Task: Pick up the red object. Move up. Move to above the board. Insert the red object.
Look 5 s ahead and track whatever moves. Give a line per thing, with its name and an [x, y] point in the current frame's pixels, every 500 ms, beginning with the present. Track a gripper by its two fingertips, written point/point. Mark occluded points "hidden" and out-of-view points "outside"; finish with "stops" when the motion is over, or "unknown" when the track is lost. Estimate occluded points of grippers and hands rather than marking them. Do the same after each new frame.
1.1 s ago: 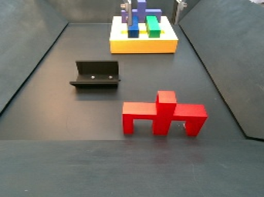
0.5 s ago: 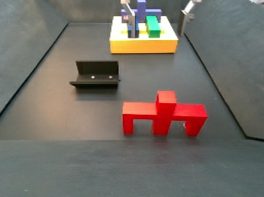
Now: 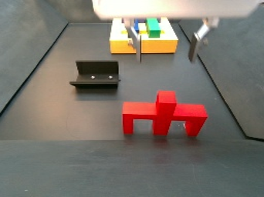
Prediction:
red three-legged block: [164, 114] [164, 114] [164, 114] [164, 114] [166, 114] [169, 114] [172, 114] [168, 114] [172, 96] [192, 25] [173, 5]
gripper: [139, 59]/[188, 59] [142, 80]/[190, 80] [145, 94]/[190, 93] [145, 101]/[190, 101] [154, 102]/[182, 102] [161, 102]/[181, 102] [161, 102]/[180, 101] [157, 102]/[177, 102] [160, 83]/[182, 83] outside outside

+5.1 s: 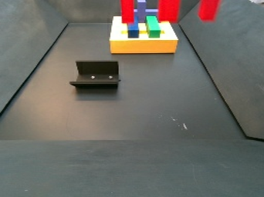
red three-legged block: [170, 1] hidden hidden hidden hidden [145, 5] [145, 6] [144, 9] [144, 11] [144, 15] [144, 17]
gripper: outside outside outside outside outside outside outside outside [138, 1]/[149, 0] [138, 5]/[149, 5] [138, 8]/[149, 7]

